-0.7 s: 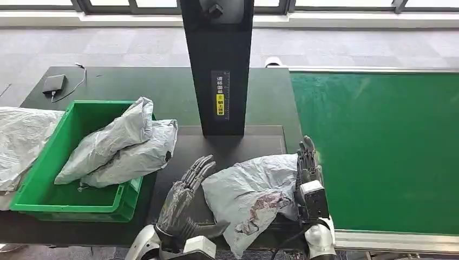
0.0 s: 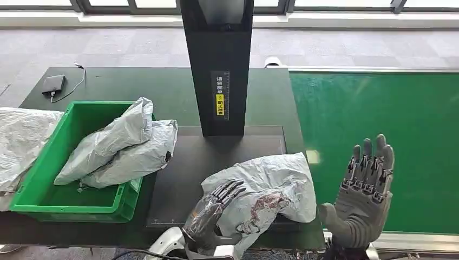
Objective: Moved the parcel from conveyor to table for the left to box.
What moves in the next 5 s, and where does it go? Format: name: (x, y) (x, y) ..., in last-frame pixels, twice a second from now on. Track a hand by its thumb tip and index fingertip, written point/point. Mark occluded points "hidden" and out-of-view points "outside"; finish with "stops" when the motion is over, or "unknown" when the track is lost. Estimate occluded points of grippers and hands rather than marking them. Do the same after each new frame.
grey parcel with red-brown stain: (258, 197) (259, 196) (260, 194) (260, 192) (252, 189) (203, 180) (155, 172) (108, 144) (60, 110) (39, 133) (45, 136)
left robot hand: (241, 236)/(245, 189) (238, 227)/(244, 190) (236, 218)/(243, 190) (231, 208)/(240, 188) (217, 194)/(229, 176) (167, 188)/(174, 159) (119, 191)/(115, 152) (79, 169)/(72, 133) (42, 139)/(32, 110) (26, 154)/(18, 129) (33, 153)/(25, 128)
right robot hand: (323, 206)/(357, 147) (317, 222)/(370, 145) (311, 237)/(382, 144) (307, 250)/(393, 144) (307, 249)/(394, 143) (371, 246)/(417, 144) (429, 253)/(452, 151) (418, 237)/(442, 150) (393, 216)/(421, 147) (366, 201)/(394, 144) (365, 199)/(393, 145)

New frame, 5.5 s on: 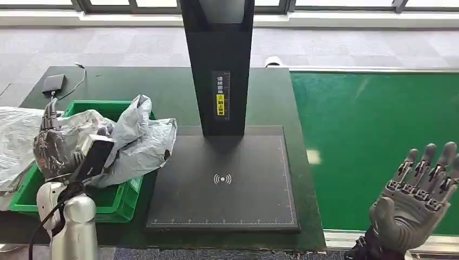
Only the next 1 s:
grey parcel with red-brown stain: (80, 141) (83, 154) (85, 159)
left robot hand: (105, 129)/(55, 99) (105, 139)/(43, 98) (54, 168)/(9, 116)
right robot hand: (384, 199)/(414, 150) (384, 198)/(416, 151) (374, 197)/(401, 149)

